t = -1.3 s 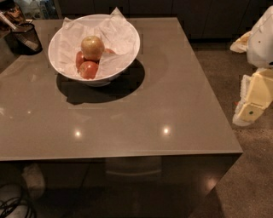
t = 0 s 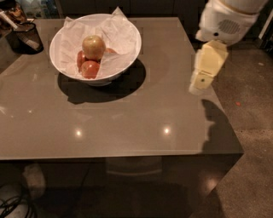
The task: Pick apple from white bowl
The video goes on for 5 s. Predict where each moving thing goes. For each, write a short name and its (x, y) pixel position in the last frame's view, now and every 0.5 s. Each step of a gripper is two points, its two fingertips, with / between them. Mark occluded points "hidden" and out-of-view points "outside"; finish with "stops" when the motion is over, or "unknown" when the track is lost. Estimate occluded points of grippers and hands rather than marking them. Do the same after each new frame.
robot gripper: (195, 92)/(198, 37) (185, 86)/(189, 32) (168, 77)/(171, 26) (156, 70)/(159, 21) (144, 65)/(148, 18) (132, 60)/(137, 16) (121, 54)/(125, 14) (115, 53)/(120, 15) (108, 49)/(113, 15) (103, 46)/(108, 19) (99, 47)/(105, 23)

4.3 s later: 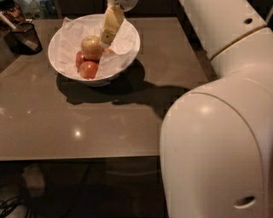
yellow-red apple: (92, 48) (92, 48) (92, 48) (92, 48) (92, 48) (92, 48) (92, 48) (93, 48) (93, 48) (92, 47) (89, 37)
robot gripper: (104, 46)/(109, 18) (100, 47)/(106, 22) (97, 49)/(102, 26) (95, 52)/(100, 31) (94, 55)/(99, 34) (94, 57)/(98, 37) (93, 58)/(97, 39) (90, 59)/(95, 41) (89, 59)/(94, 42) (89, 57)/(93, 41) (86, 48)/(90, 31)

